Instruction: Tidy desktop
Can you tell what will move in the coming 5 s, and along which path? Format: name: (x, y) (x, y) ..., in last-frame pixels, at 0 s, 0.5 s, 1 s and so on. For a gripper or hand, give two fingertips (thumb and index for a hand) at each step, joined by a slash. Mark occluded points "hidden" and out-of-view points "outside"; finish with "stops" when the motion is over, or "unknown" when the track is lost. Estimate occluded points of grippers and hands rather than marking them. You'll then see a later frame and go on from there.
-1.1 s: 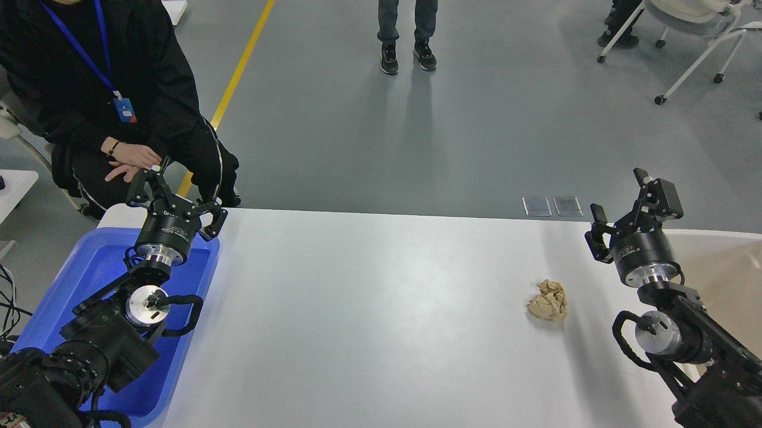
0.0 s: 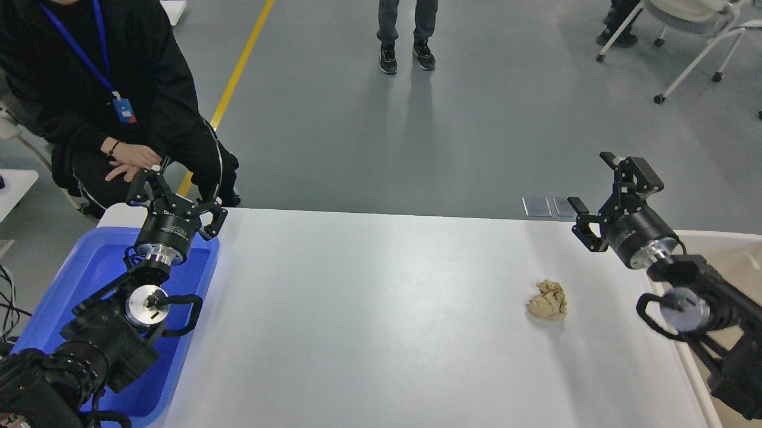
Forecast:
crumpled brown paper ball: (548, 301) (548, 301) (548, 301) (548, 301) (548, 301) (547, 301) (544, 300) (541, 290) (572, 266) (621, 237) (661, 216)
human hand on the left: (156, 158)/(160, 168) (155, 159)/(158, 169) (154, 132)/(160, 144) (155, 99)/(164, 114) (170, 106)/(172, 121) (315, 82)/(314, 94) (483, 77)/(476, 87) (585, 85)/(577, 95) (663, 102)/(656, 113) outside outside
human hand on the right: (109, 163)/(106, 180) (112, 165)/(109, 184) (137, 142)/(140, 156) (164, 107)/(173, 115) outside (376, 36)/(380, 49) outside (674, 46)/(675, 58) (751, 70)/(755, 82) outside outside
robot's right gripper: (614, 151)/(582, 191) (544, 158)/(555, 199) (526, 235)/(571, 244) (537, 281)/(584, 283) (529, 287)/(573, 292) (529, 287)/(563, 293) (540, 293)/(540, 293) (531, 279)/(531, 279) (567, 245)/(567, 245) (605, 216)/(605, 216) (641, 197)/(641, 197)

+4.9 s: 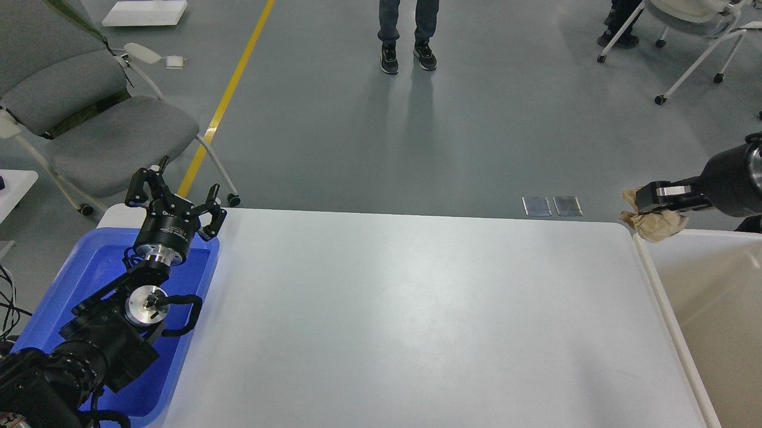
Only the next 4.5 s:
crumpled brown paper ball: (654, 218) (720, 200) hidden hidden hidden hidden hidden hidden hidden hidden
robot's right gripper: (635, 198)/(635, 198) (723, 179)/(723, 179) outside outside outside outside outside outside outside (723, 185)/(688, 226)

